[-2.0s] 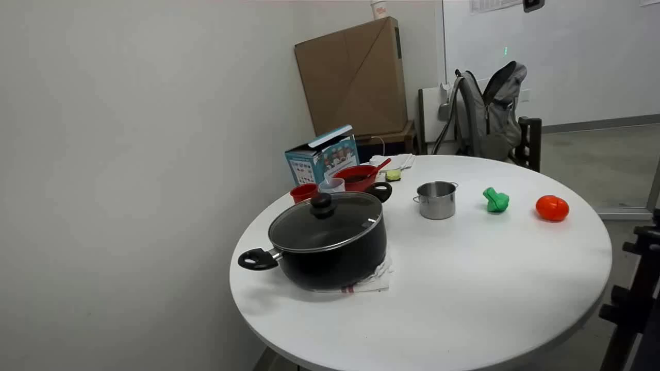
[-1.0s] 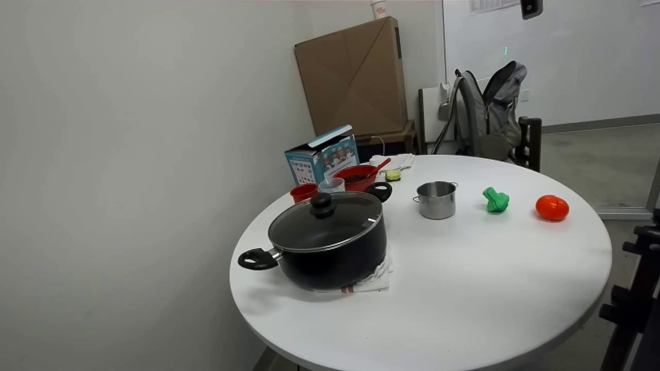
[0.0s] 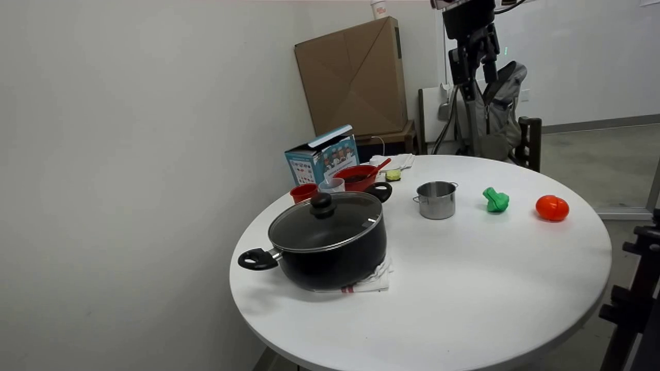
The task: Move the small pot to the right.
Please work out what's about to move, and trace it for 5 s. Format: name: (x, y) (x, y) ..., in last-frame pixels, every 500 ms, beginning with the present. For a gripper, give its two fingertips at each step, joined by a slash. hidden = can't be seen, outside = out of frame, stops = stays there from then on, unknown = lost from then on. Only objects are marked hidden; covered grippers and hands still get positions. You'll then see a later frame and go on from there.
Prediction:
small steel pot: (436, 200) (436, 200) (436, 200) (436, 200) (436, 200) (436, 200) (436, 200) (437, 186) (446, 156) (464, 124) (478, 96)
gripper: (490, 83)/(473, 102) (476, 110)/(464, 129) (474, 141)/(470, 159) (462, 150)/(473, 166) (445, 168)/(464, 183) (439, 183)/(458, 195) (444, 203)/(455, 210) (445, 200)/(446, 201) (451, 155)/(451, 156) (459, 121)/(459, 121) (476, 106)/(475, 107)

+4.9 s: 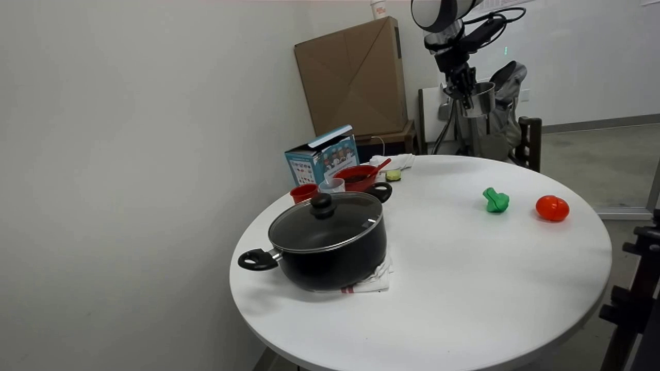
small steel pot: (477, 100) (481, 84) (484, 68) (501, 59) (500, 63) (458, 79) (449, 114) (451, 140) (454, 159) (457, 166) (457, 166)
gripper: (471, 109)/(470, 110) (478, 97)/(477, 97) (468, 79)/(467, 80) (483, 69)/(481, 69) (487, 67)/(486, 68) (442, 80)/(441, 80) (436, 116)/(436, 116) (440, 144)/(439, 144) (444, 166)/(443, 166) (448, 169)/(443, 169) (445, 147)/(425, 149)

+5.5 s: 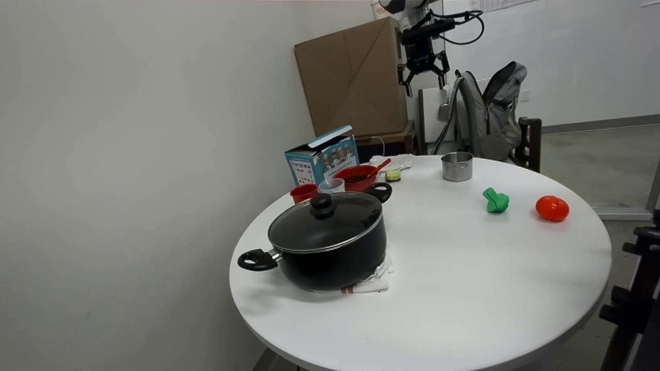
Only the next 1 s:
gripper: (442, 89)/(414, 98) (417, 69)/(391, 80) (388, 70)/(368, 83)

